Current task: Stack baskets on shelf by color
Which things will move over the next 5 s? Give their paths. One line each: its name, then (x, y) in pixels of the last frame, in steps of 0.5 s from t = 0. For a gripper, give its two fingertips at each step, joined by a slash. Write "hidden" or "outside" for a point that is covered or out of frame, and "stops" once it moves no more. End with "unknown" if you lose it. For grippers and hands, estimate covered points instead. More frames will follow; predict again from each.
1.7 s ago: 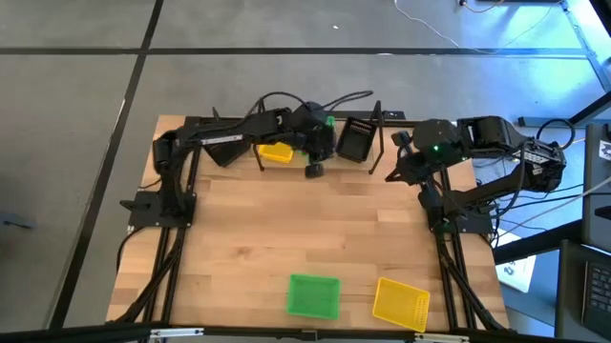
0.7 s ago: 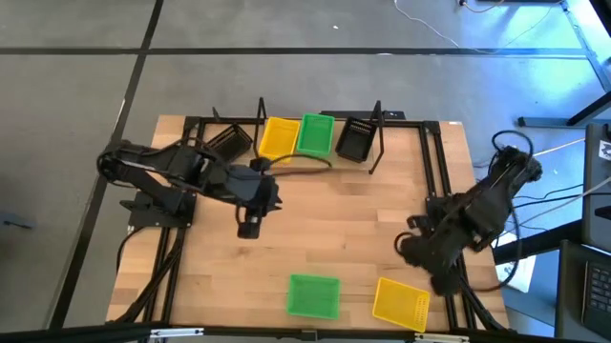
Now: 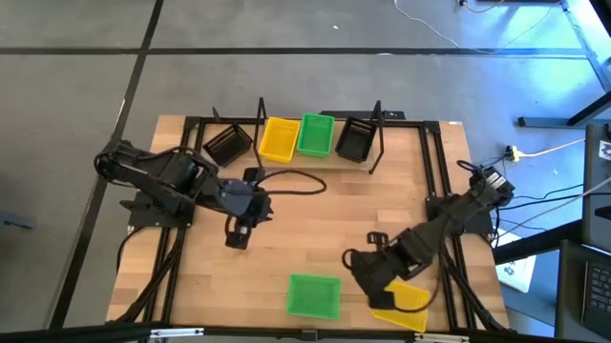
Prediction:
green basket: (313, 296) (313, 296) (312, 282) (309, 247) (306, 212) (308, 168) (313, 128) (314, 120) (314, 127) (314, 134) (312, 134)
robot's left gripper: (274, 215)/(273, 219) (266, 222)/(265, 226) (264, 227)/(262, 232) (264, 227)/(262, 232) (247, 215)/(245, 220) (244, 186)/(243, 190) (240, 127)/(241, 132) (234, 116)/(236, 120) (232, 118)/(233, 123) stops
robot's right gripper: (367, 277)/(367, 274) (329, 282)/(329, 275) (323, 282)/(324, 275) (321, 279)/(321, 278) (320, 238)/(320, 238) (325, 159)/(325, 159) (331, 130)/(331, 130) (330, 132)/(330, 132) (328, 138)/(328, 138) (326, 141)/(329, 141) (322, 129)/(326, 130)

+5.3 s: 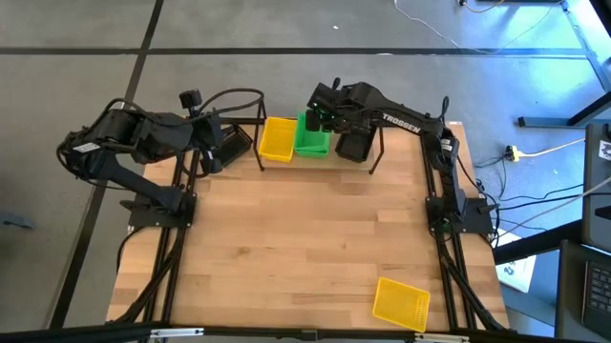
robot's left gripper: (232, 121)/(234, 125) (232, 121)/(234, 125) (232, 121)/(234, 125) (232, 121)/(234, 125) (232, 120)/(234, 125) (232, 119)/(233, 124) (221, 112)/(223, 116) (217, 123)/(220, 126) (220, 126)/(224, 127) (218, 117)/(221, 118) (223, 122)/(226, 123)
robot's right gripper: (328, 129)/(334, 129) (323, 122)/(328, 122) (322, 125)/(328, 124) (317, 120)/(322, 120) (321, 122)/(326, 122) (318, 123)/(323, 122) (327, 149)/(330, 144) (336, 213)/(337, 207) (345, 201)/(347, 194) (346, 207)/(348, 200) (347, 207)/(348, 200)

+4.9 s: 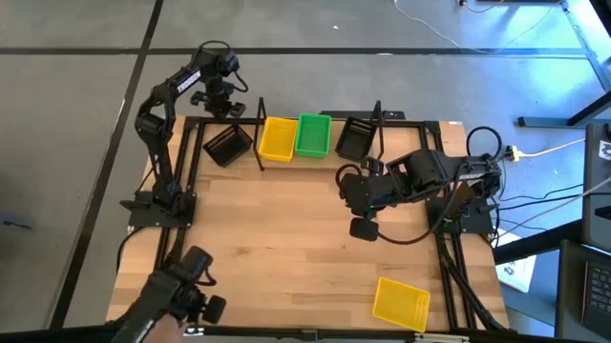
black basket: (228, 145) (228, 145) (226, 146) (225, 145) (227, 145) (228, 146) (225, 130) (226, 109) (238, 106) (253, 113) (255, 115)
robot's left gripper: (222, 121)/(224, 122) (227, 124)/(229, 124) (223, 136)/(226, 137) (221, 134)/(223, 135) (220, 131)/(223, 132) (221, 140)/(223, 141) (218, 123)/(218, 123) (211, 91)/(211, 91) (226, 90)/(226, 90) (243, 97)/(243, 97) (245, 98)/(245, 98)
robot's right gripper: (347, 207)/(348, 200) (347, 207)/(348, 200) (347, 206)/(348, 200) (347, 206)/(348, 200) (347, 204)/(348, 197) (347, 204)/(348, 197) (346, 197)/(347, 190) (341, 164)/(344, 158) (300, 133)/(303, 126) (274, 117)/(277, 110) (269, 120)/(272, 113)

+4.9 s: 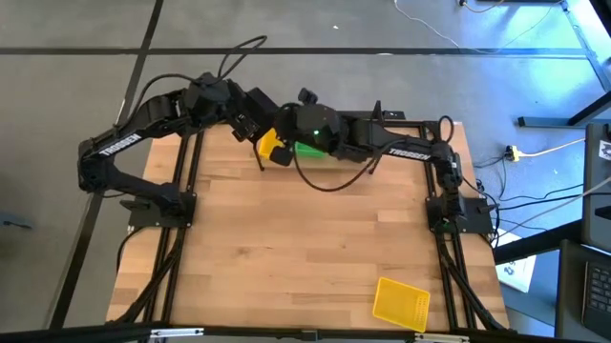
black basket: (255, 114) (256, 115) (257, 116) (259, 119) (281, 123) (318, 123) (343, 120) (340, 142) (345, 152) (355, 152) (354, 134)
robot's left gripper: (245, 98)/(245, 98) (246, 99)/(246, 99) (249, 103)/(249, 103) (249, 103)/(251, 106) (242, 109)/(244, 112) (234, 108)/(236, 111) stops
robot's right gripper: (268, 120)/(271, 114) (272, 111)/(275, 105) (276, 104)/(276, 104) (279, 105)/(279, 105) (294, 109)/(294, 109) (354, 105)/(354, 105) (362, 102)/(362, 102) (354, 120)/(354, 120) (364, 126)/(364, 126) (376, 136)/(376, 136) (363, 114)/(363, 114)

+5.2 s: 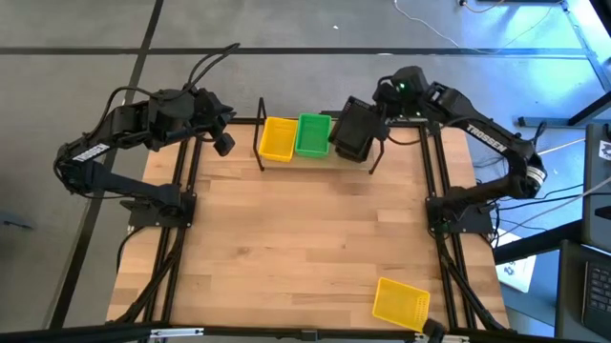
black basket: (355, 126) (355, 135) stops
robot's left gripper: (234, 108)/(236, 111) (234, 108)/(237, 111) (235, 108)/(237, 111) (235, 108)/(237, 111) (234, 108)/(237, 111) (236, 117)/(238, 121) (236, 125)/(237, 129) stops
robot's right gripper: (370, 109)/(370, 109) (369, 119)/(369, 119) (369, 120)/(371, 117) (366, 113)/(370, 108) (369, 147)/(372, 140) (376, 225)/(376, 218) (381, 268)/(383, 260) (381, 288)/(382, 280) (398, 287)/(399, 281) (400, 285)/(400, 279) (393, 277)/(392, 271)

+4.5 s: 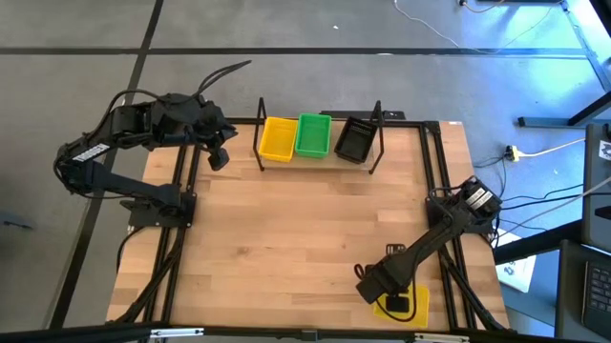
yellow basket: (402, 303) (396, 295) (391, 287) (375, 264) (338, 216) (311, 146) (298, 127) (296, 122) stops
robot's left gripper: (237, 129)/(238, 132) (237, 129)/(238, 132) (237, 128)/(238, 132) (237, 129)/(238, 132) (237, 129)/(238, 132) (246, 125)/(247, 129) (256, 122)/(256, 126) (281, 113)/(281, 117) (283, 105)/(283, 109) (282, 101)/(282, 104) (280, 97)/(280, 101)
robot's right gripper: (400, 285)/(400, 279) (393, 277)/(392, 271) (379, 273)/(379, 272) (371, 248)/(371, 248) (337, 197)/(337, 197) (317, 128)/(317, 128) (311, 108)/(311, 108) stops

